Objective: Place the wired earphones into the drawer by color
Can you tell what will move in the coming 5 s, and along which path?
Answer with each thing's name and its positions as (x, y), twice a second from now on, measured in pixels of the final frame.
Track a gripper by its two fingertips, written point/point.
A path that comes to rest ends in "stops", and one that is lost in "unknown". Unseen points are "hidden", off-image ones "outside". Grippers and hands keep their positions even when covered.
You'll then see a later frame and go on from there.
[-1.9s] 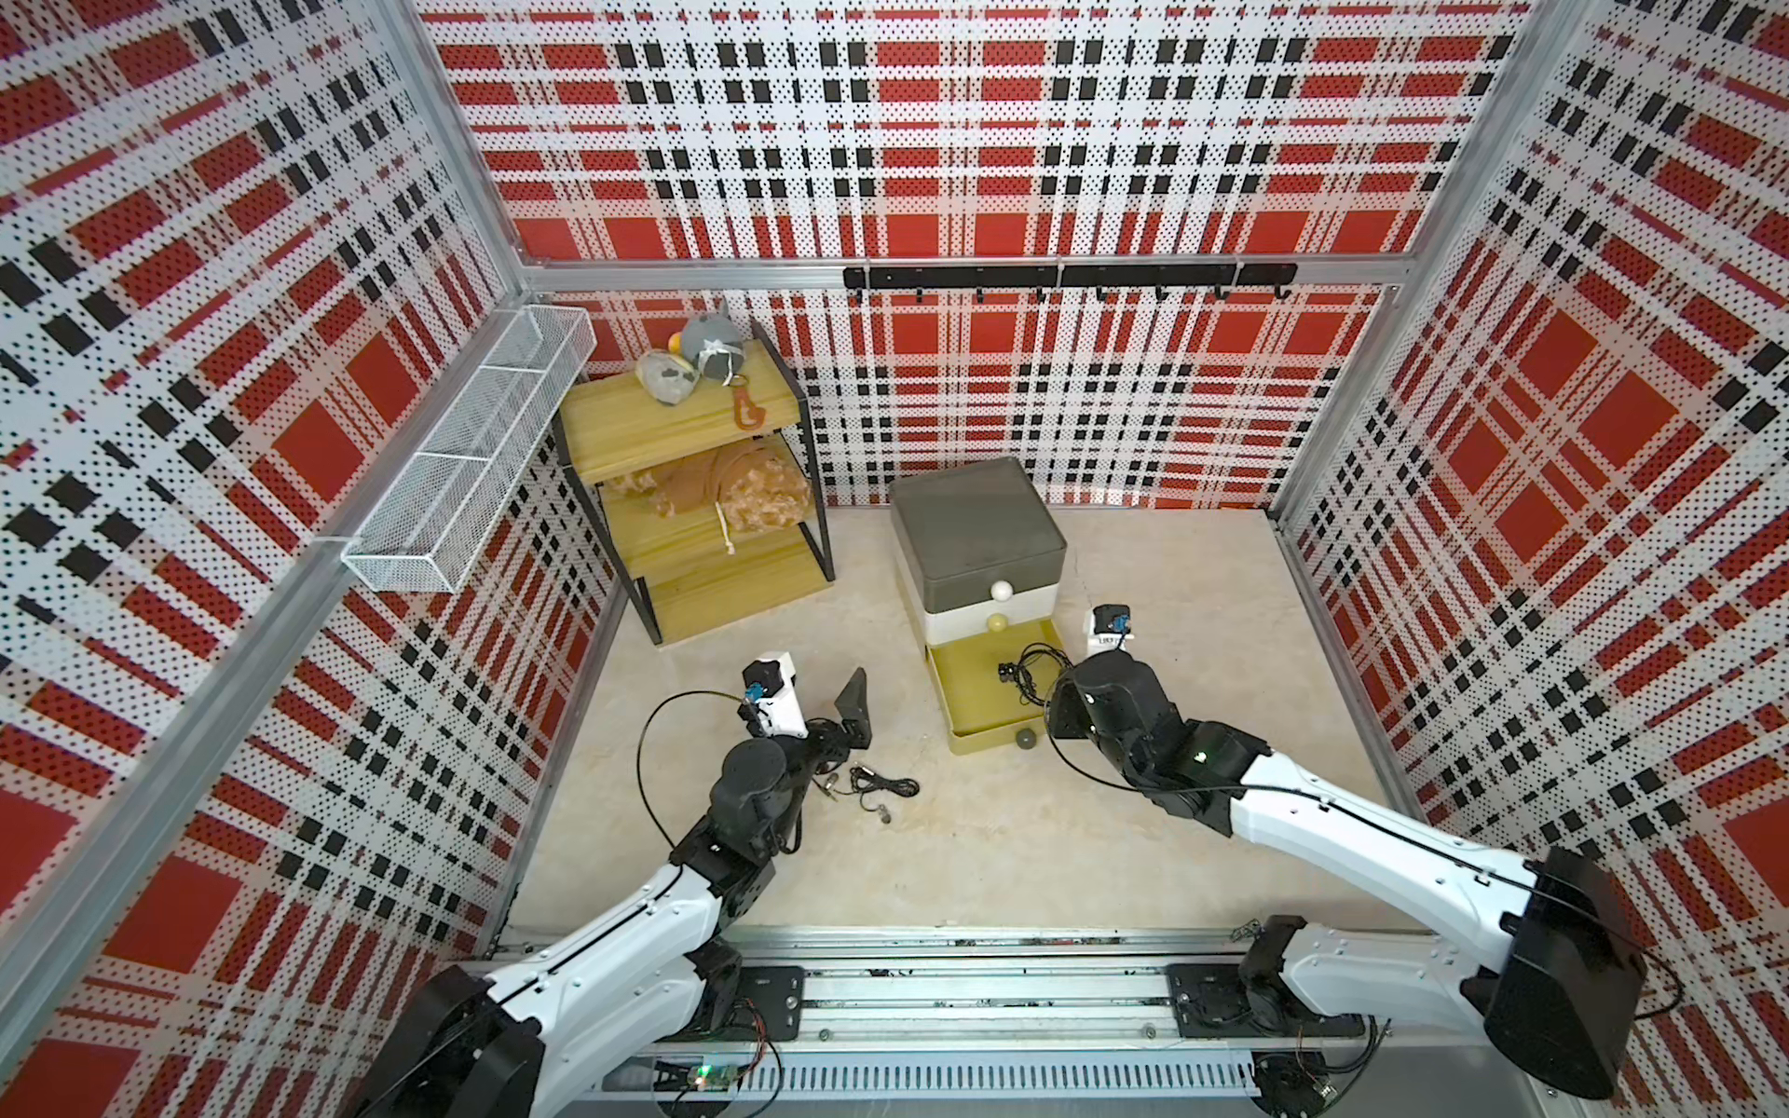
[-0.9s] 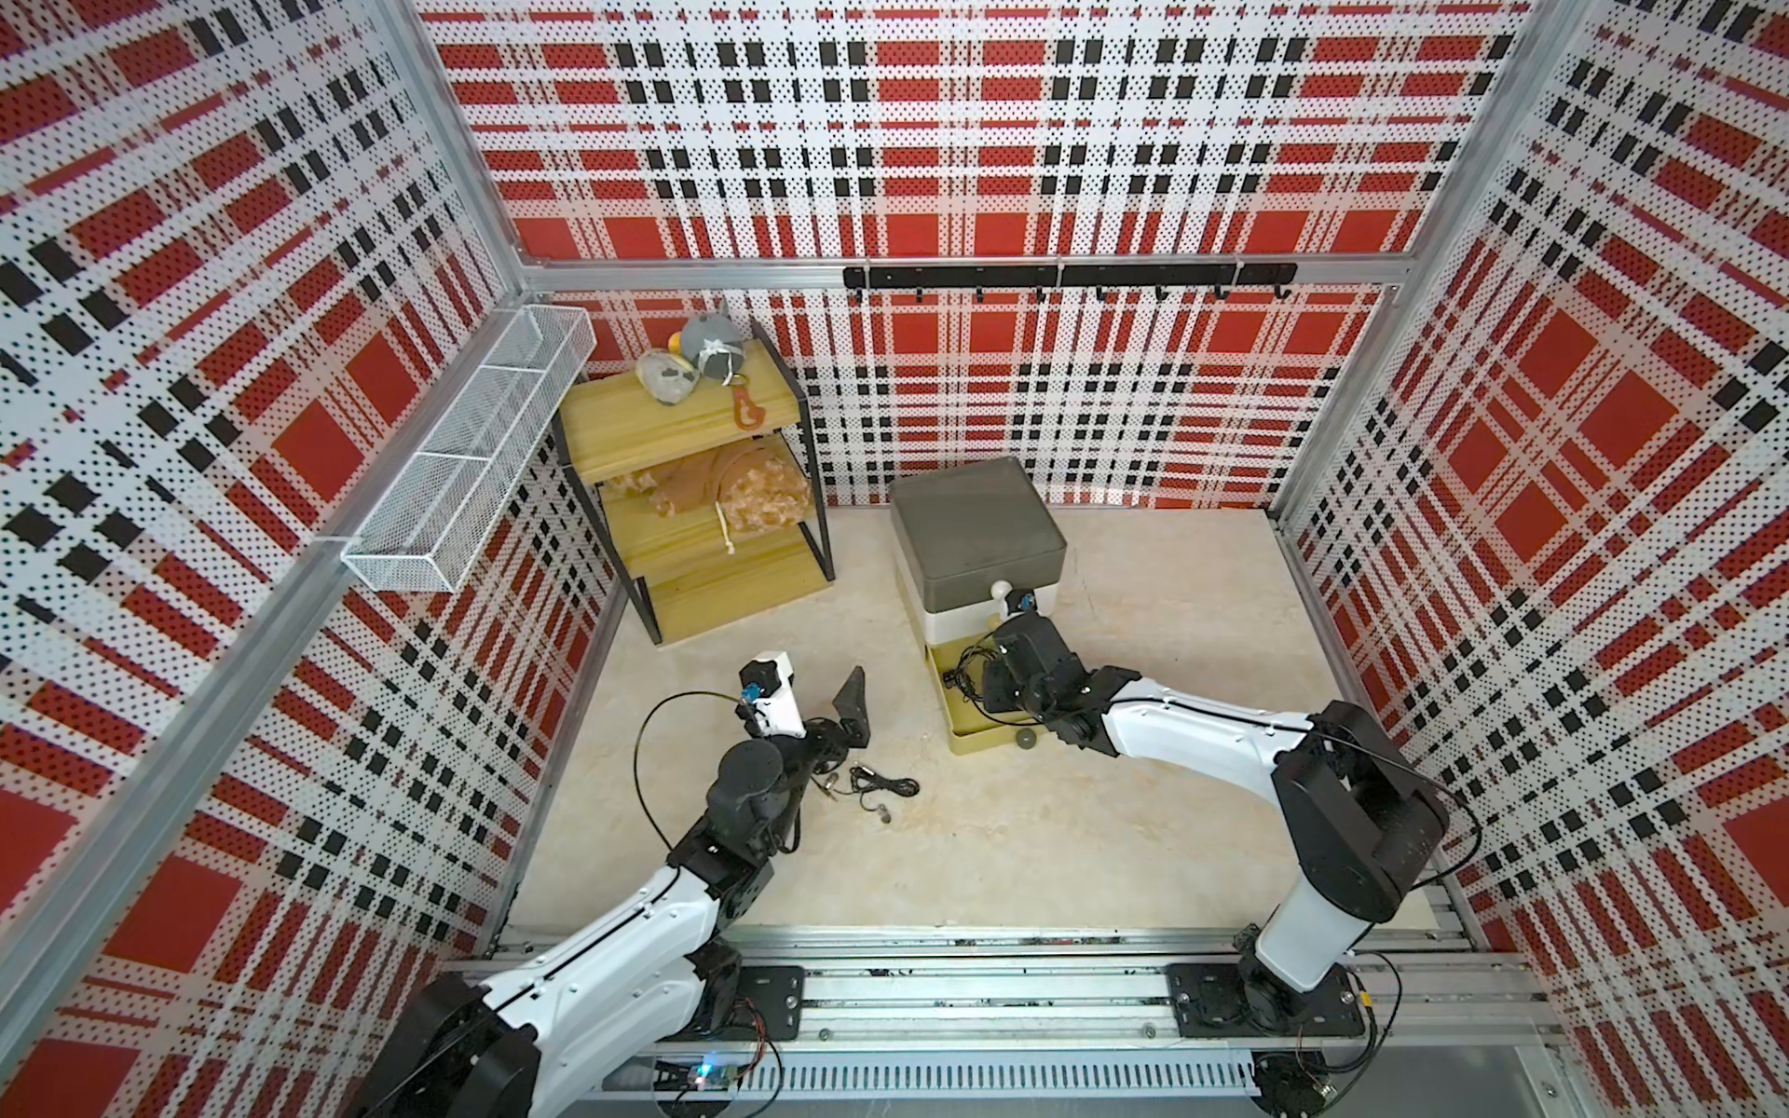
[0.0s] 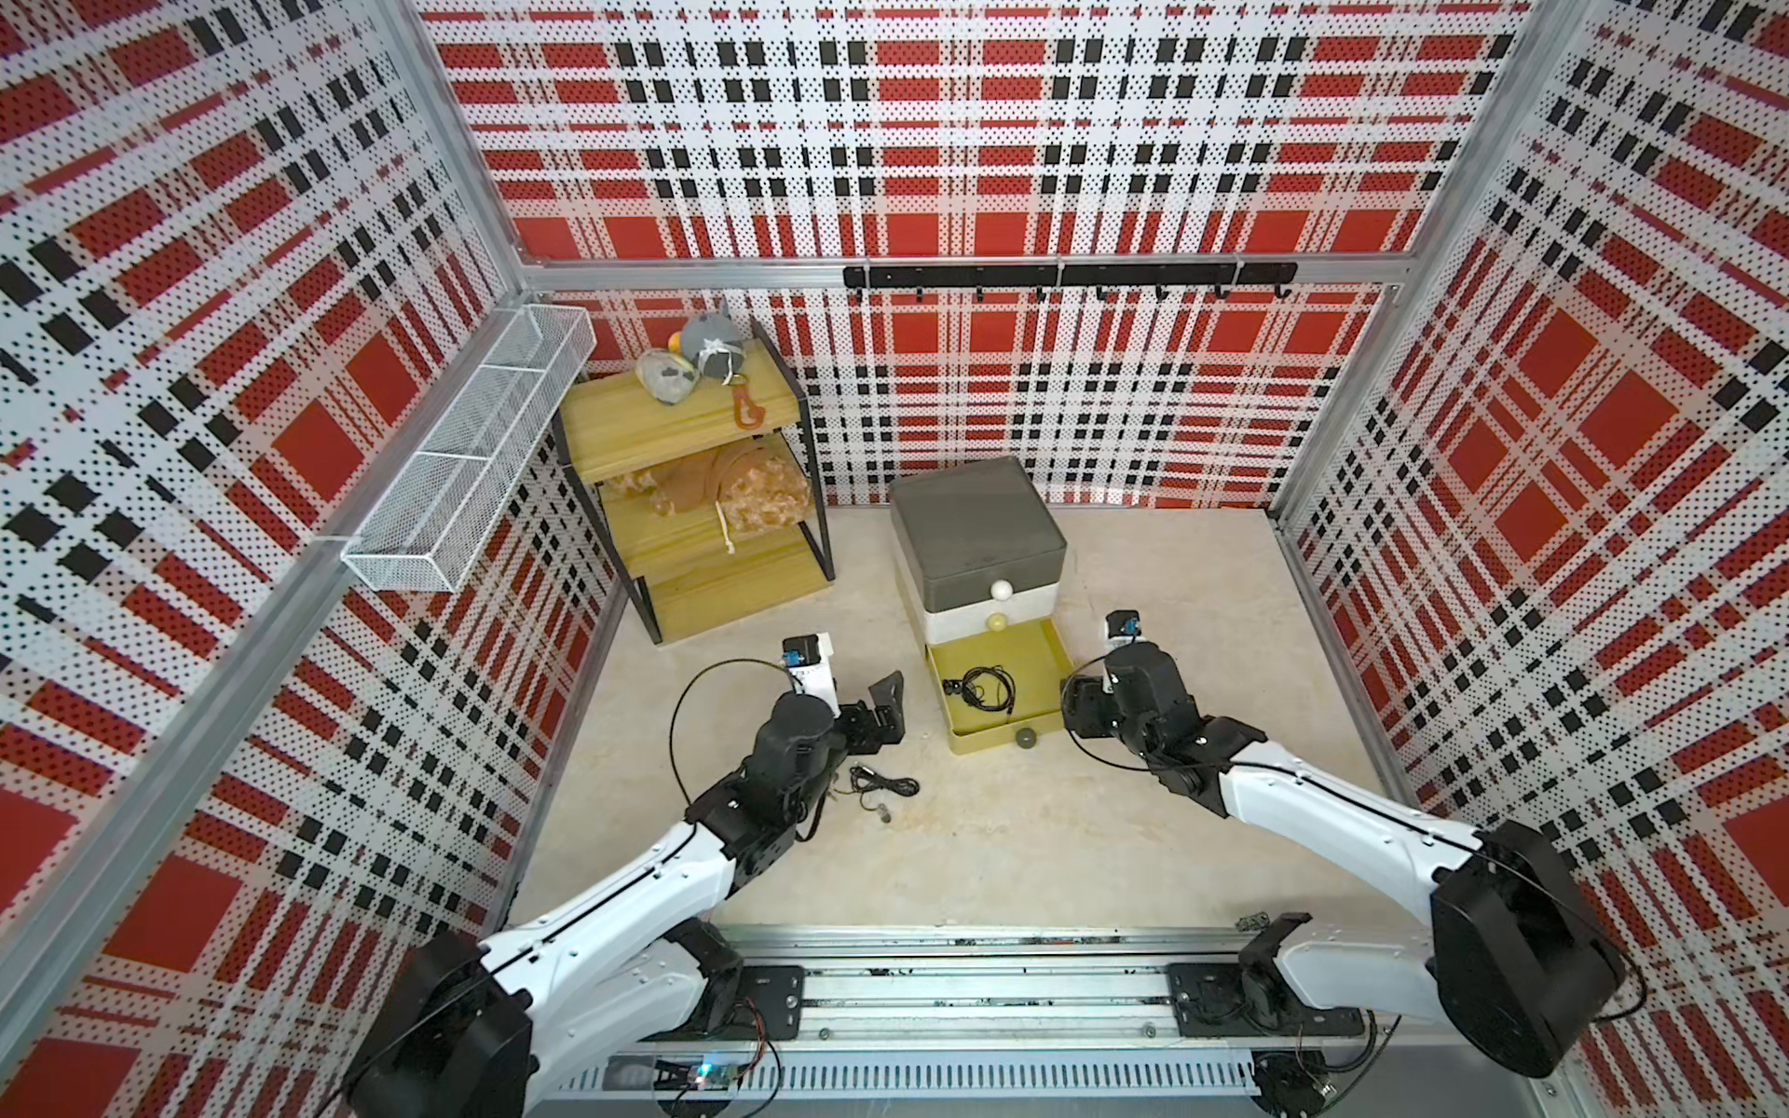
black bundled wired earphones: (883, 788) (883, 788) (883, 788) (887, 791) (892, 791) (894, 797) (889, 791) (892, 771) (903, 718) (928, 690) (963, 681)
robot's left gripper: (835, 685)/(901, 679) (837, 739)/(897, 721) (845, 769)/(890, 750) (852, 777)/(890, 764) (861, 773)/(887, 766) (873, 767)/(881, 766) (878, 753)/(881, 752) (881, 728)/(885, 727) (893, 670)/(896, 669) (920, 642)/(923, 641) (961, 624)/(964, 623)
robot's right gripper: (1061, 686)/(1107, 684) (1099, 699)/(1148, 694) (1099, 697)/(1149, 692) (1101, 697)/(1151, 692) stops

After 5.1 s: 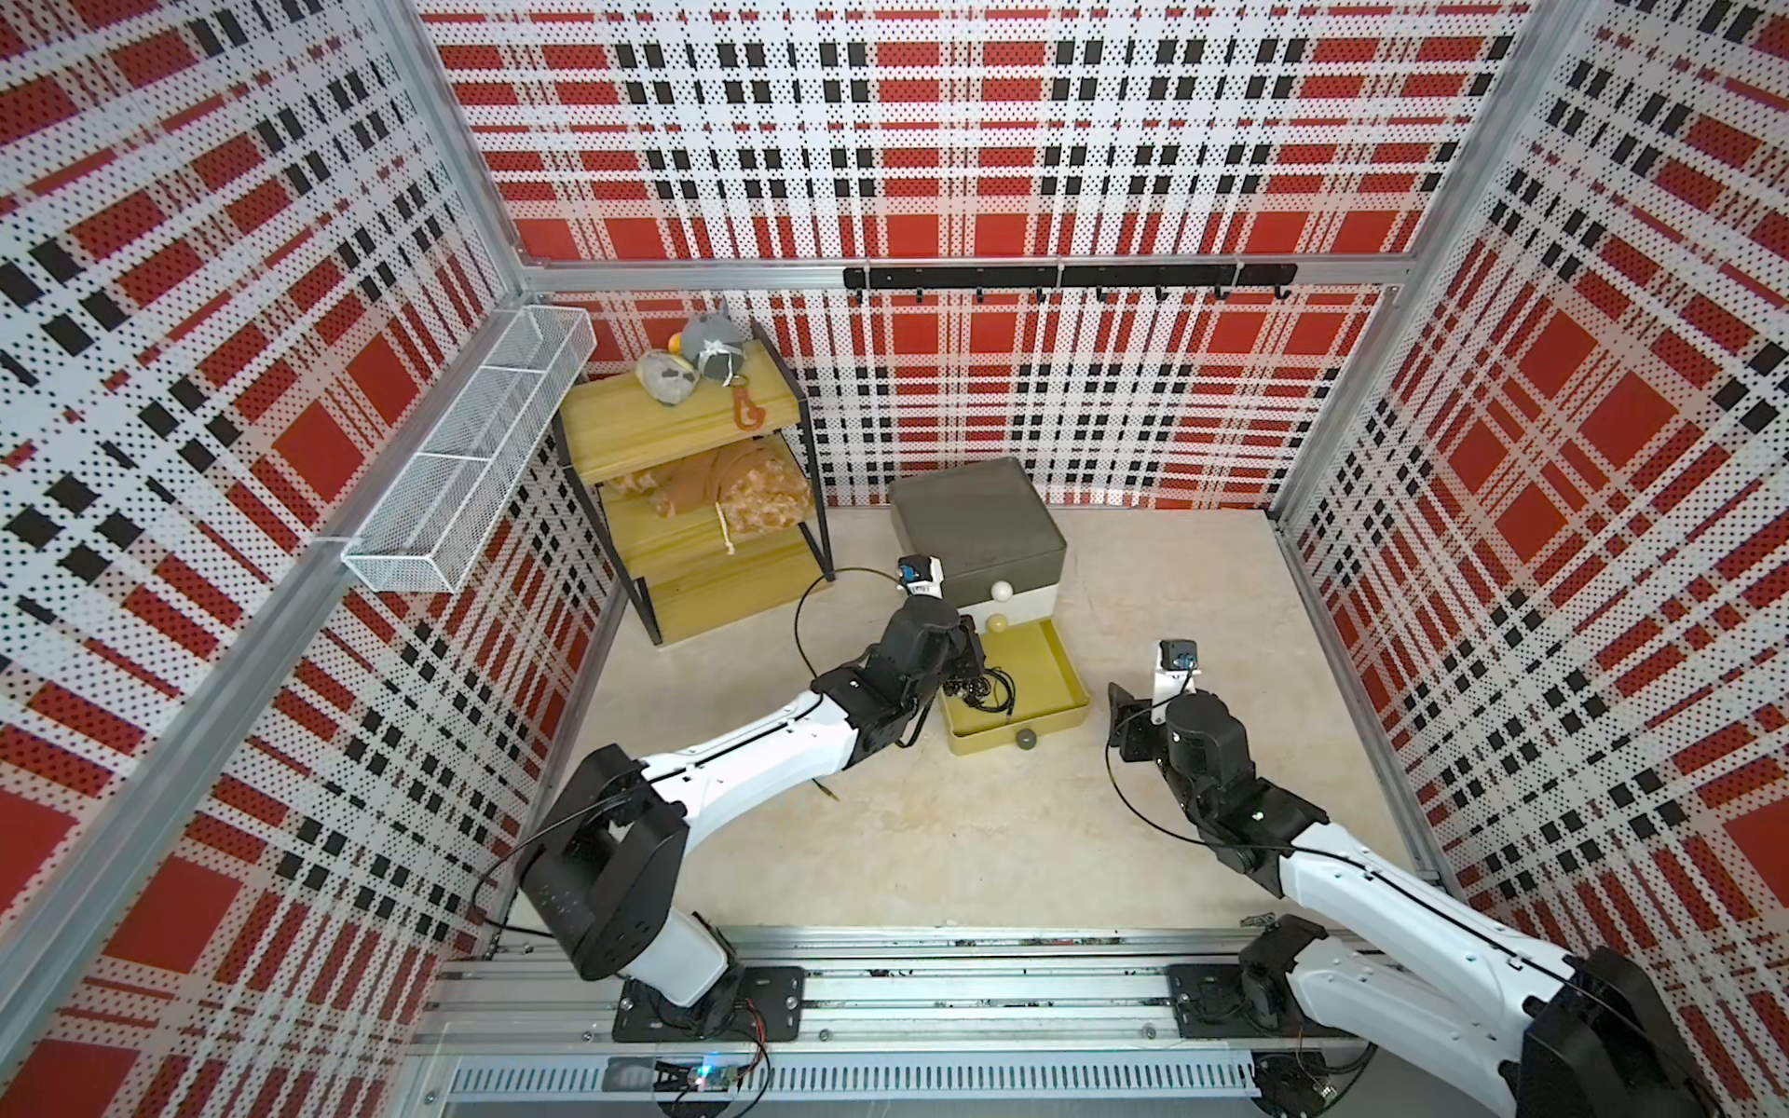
black looped wired earphones: (822, 755) (822, 755) (822, 755) (822, 755) (822, 755) (822, 755) (822, 755) (824, 751) (827, 743) (825, 718) (865, 694)
robot's left gripper: (967, 624)/(970, 624) (980, 634)/(983, 634) (956, 642)/(997, 633) (868, 665)/(927, 645) (776, 728)/(835, 697) (763, 747)/(812, 721) (769, 754)/(808, 733) (786, 741)/(799, 734) (793, 732)/(798, 729) (796, 703)/(801, 700) (841, 670)/(847, 668)

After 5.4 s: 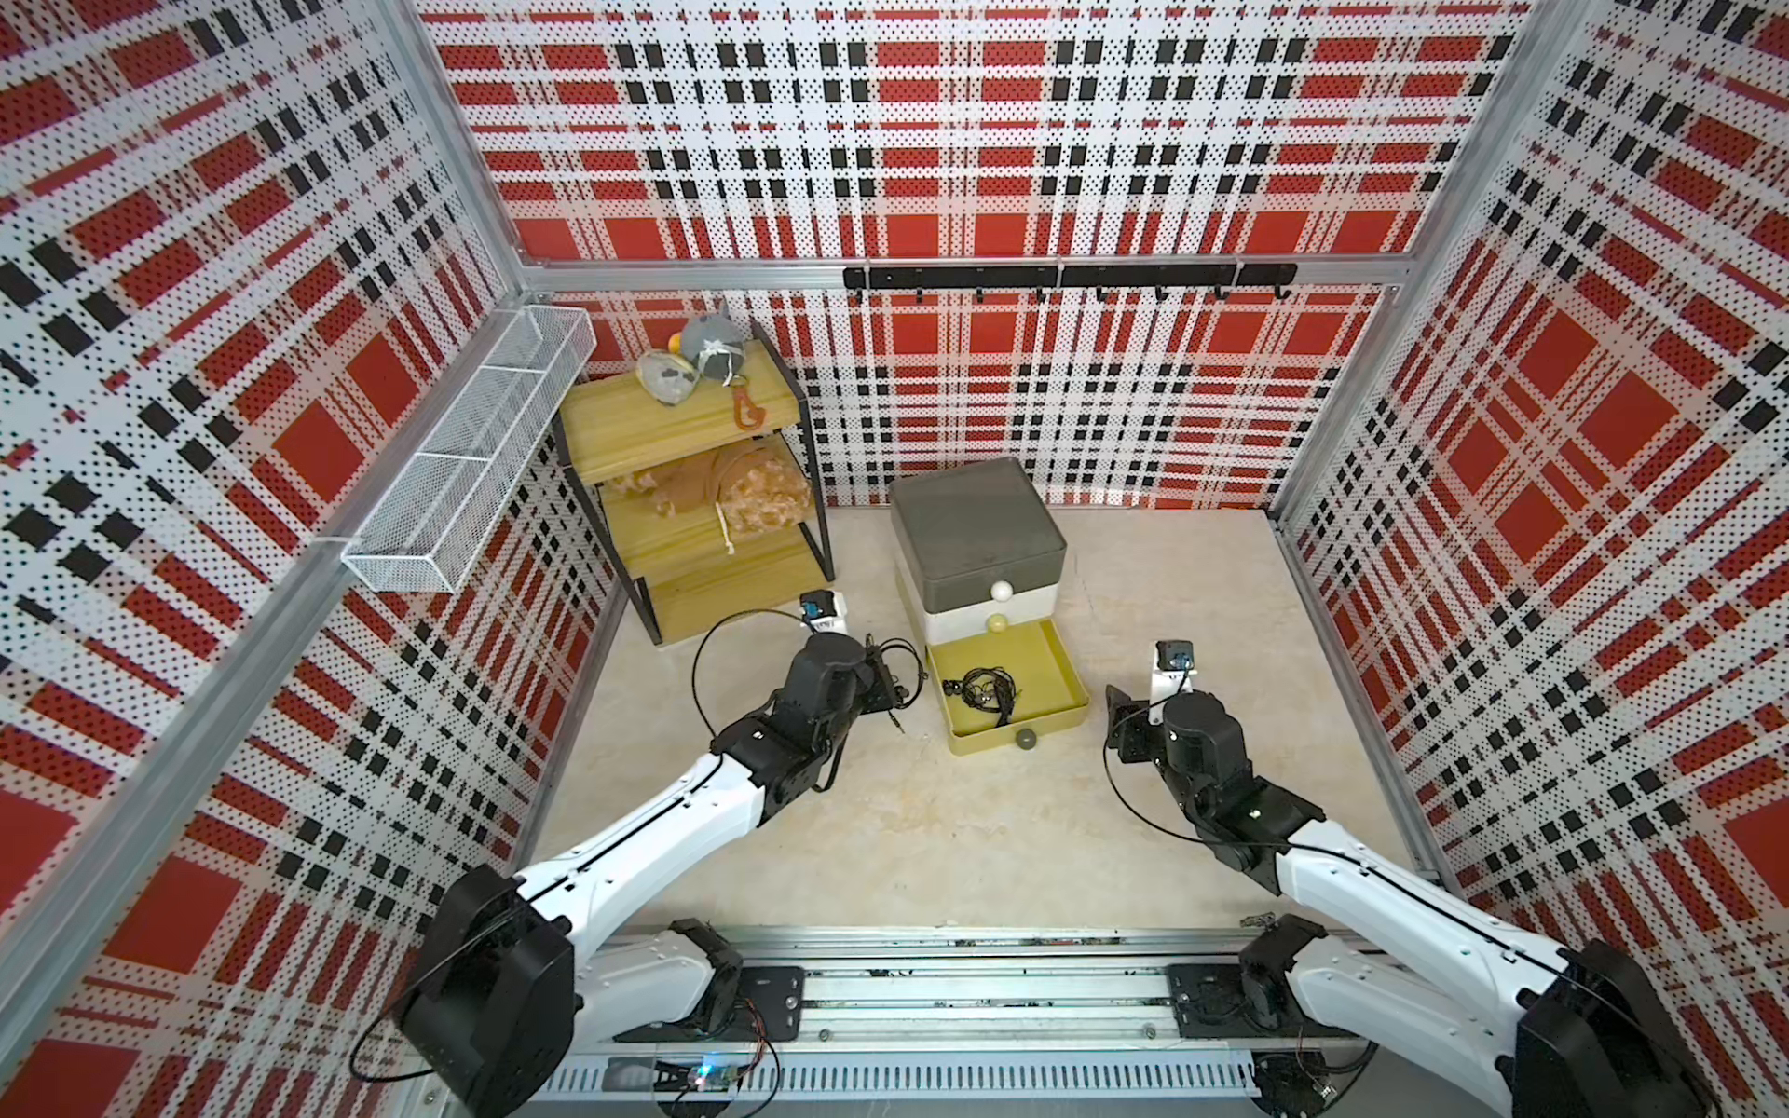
black looped wired earphones: (894, 676) (950, 664) (1011, 663) (1019, 672) (1023, 681) (1023, 682) (1023, 682) (1023, 682) (1023, 681) (1020, 677) (1015, 666)
robot's left gripper: (872, 654)/(878, 653) (938, 631)/(943, 631) (1006, 635)/(1012, 637) (1023, 636)/(1028, 638) (997, 628)/(1038, 644) (887, 633)/(957, 641) (816, 671)/(883, 674) (791, 668)/(860, 670) stops
robot's right gripper: (1109, 689)/(1160, 685) (1109, 689)/(1160, 685) (1110, 690)/(1161, 686) (1110, 690)/(1161, 686) (1112, 688)/(1164, 685) (1102, 704)/(1150, 702) (1075, 725)/(1138, 734) (1055, 720)/(1118, 737) (1042, 726)/(1106, 743) (1040, 722)/(1105, 740) (1032, 705)/(1097, 722)

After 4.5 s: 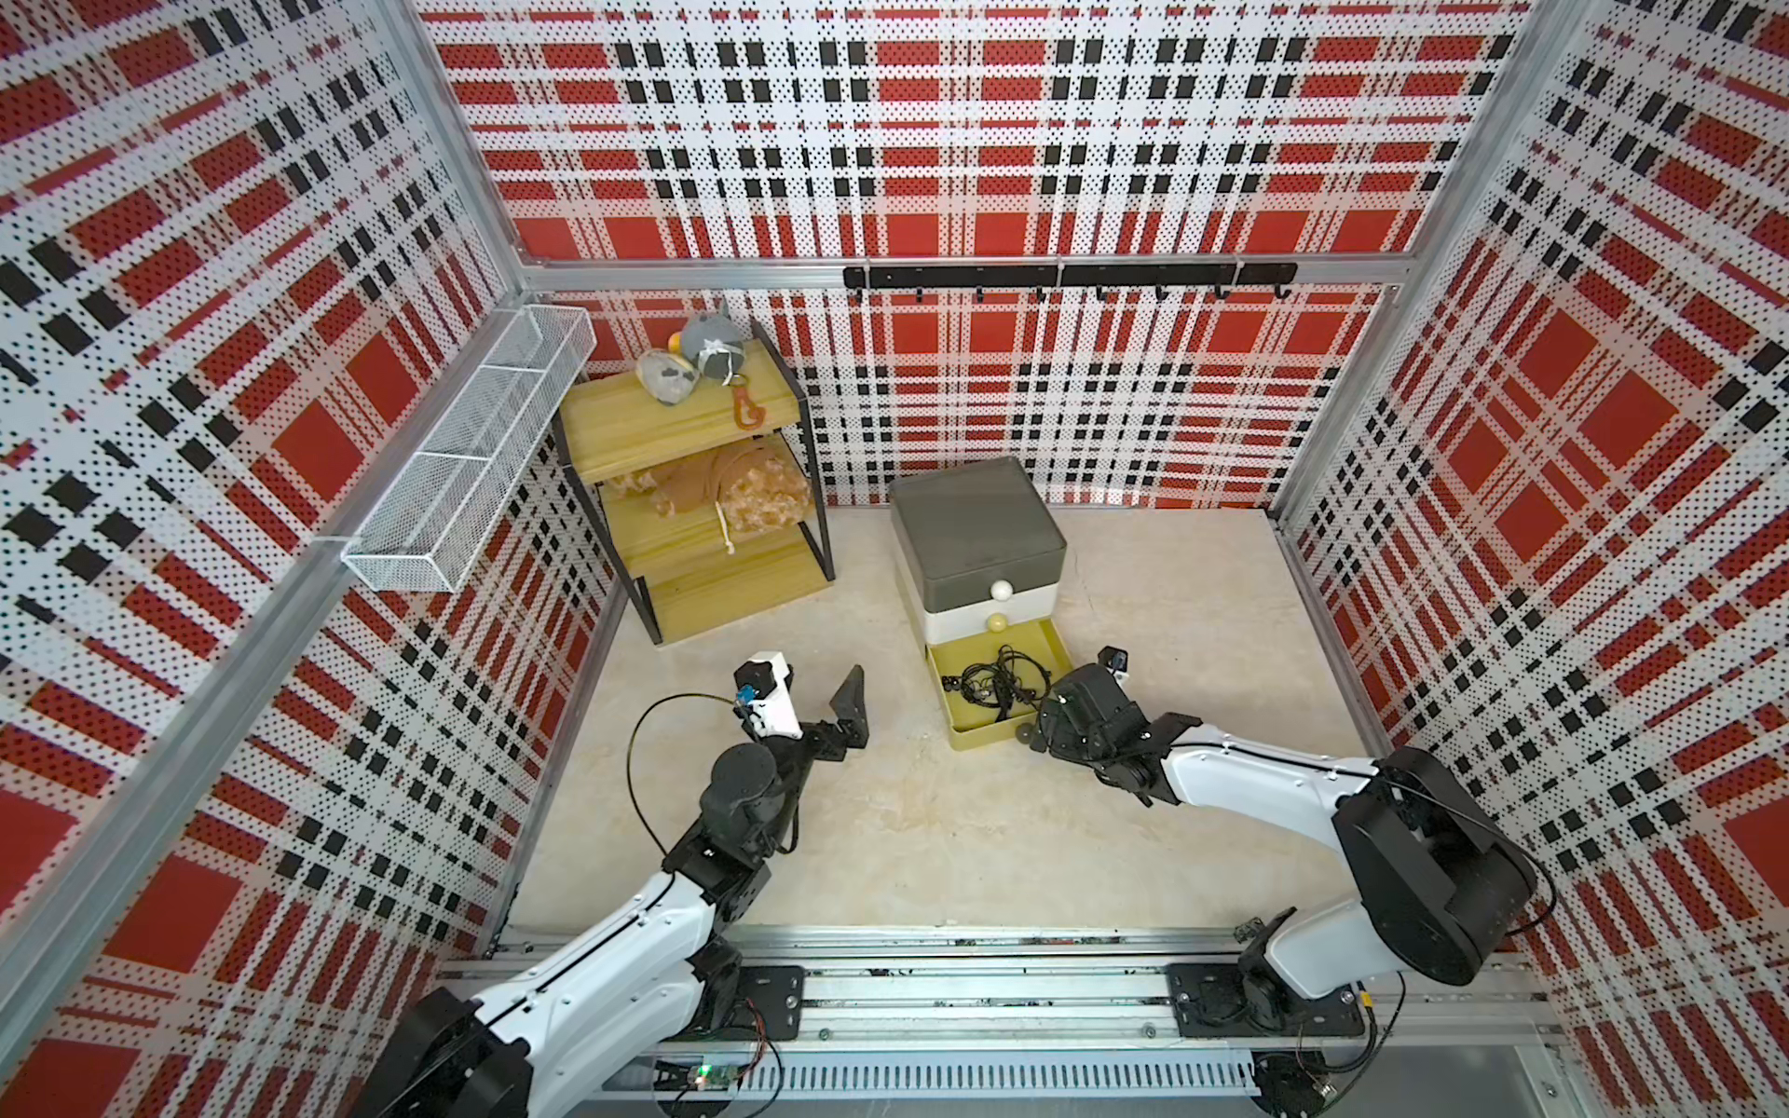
black coiled wired earphones: (978, 682) (976, 671) (973, 657) (971, 644) hidden hidden hidden hidden hidden hidden hidden
black bundled wired earphones: (989, 688) (987, 674) (983, 659) (980, 644) hidden hidden hidden hidden hidden hidden hidden
black looped wired earphones: (1020, 676) (1015, 665) (1010, 651) (1005, 638) hidden hidden hidden hidden hidden hidden hidden
yellow drawer: (1006, 679) (1001, 668) (996, 653) (991, 638) (987, 626) (983, 616) stops
robot's left gripper: (790, 669)/(859, 670) (790, 669)/(858, 670) (789, 669)/(858, 670) (789, 669)/(857, 670) (788, 669)/(857, 670) (786, 670)/(855, 670) (784, 670)/(853, 670) (783, 669)/(852, 669) (779, 674)/(849, 676) (741, 675)/(815, 667) (714, 671)/(792, 660)
robot's right gripper: (1040, 721)/(1105, 739) (1031, 703)/(1096, 720) (1024, 684)/(1087, 700) (1014, 666)/(1075, 682) (1008, 654)/(1066, 670) (1000, 640)/(1056, 657) (999, 639)/(1055, 656) (997, 636)/(1050, 655) (1027, 649)/(1083, 667) (1118, 646)/(1191, 656) (1179, 676)/(1261, 689)

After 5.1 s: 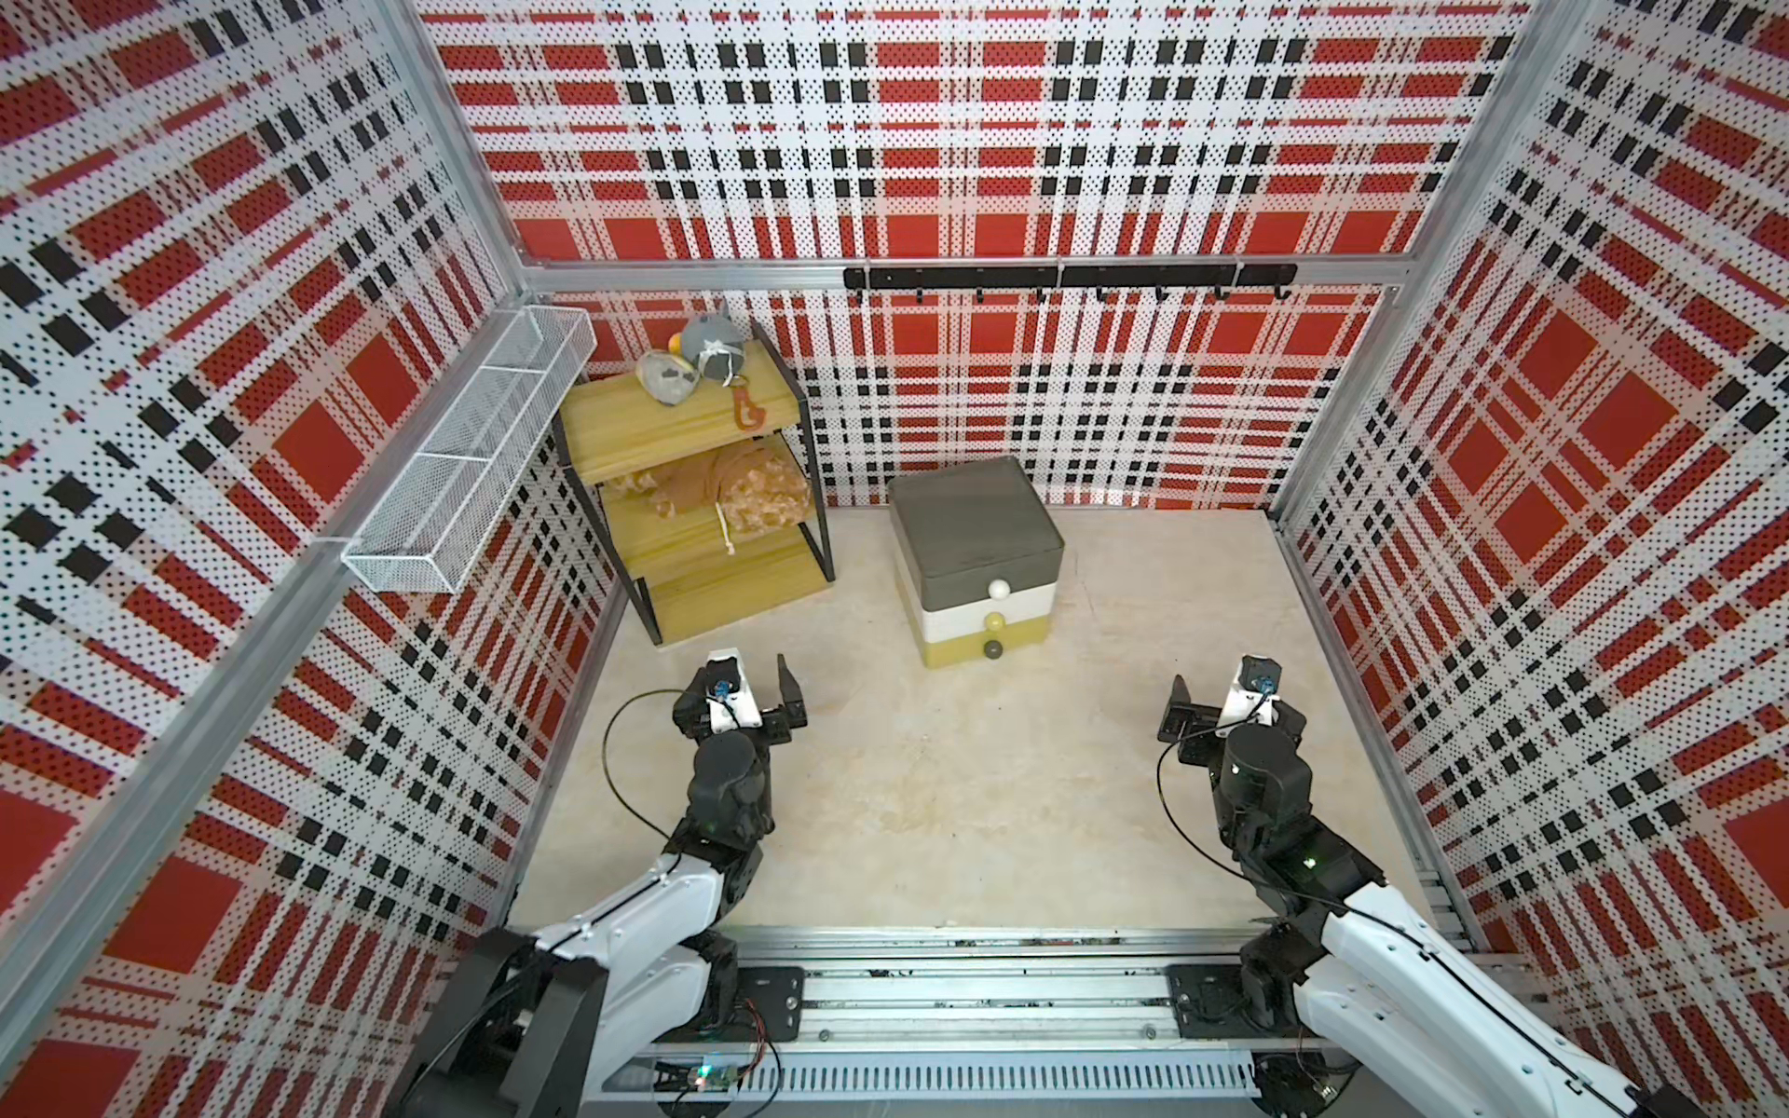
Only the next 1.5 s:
robot's right gripper: (1179, 679)/(1260, 691) (1202, 675)/(1278, 694) (1195, 680)/(1266, 696) (1166, 655)/(1234, 657)

